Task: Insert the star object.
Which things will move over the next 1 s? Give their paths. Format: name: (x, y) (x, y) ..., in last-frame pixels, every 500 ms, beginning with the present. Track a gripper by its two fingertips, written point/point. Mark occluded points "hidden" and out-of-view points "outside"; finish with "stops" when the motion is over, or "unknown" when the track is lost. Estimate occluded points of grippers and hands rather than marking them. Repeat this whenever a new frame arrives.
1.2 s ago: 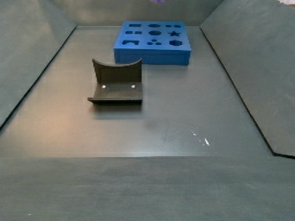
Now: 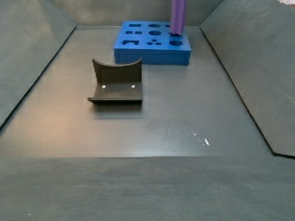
robot gripper: outside (166, 6)/(183, 7) (165, 11)/(181, 13)

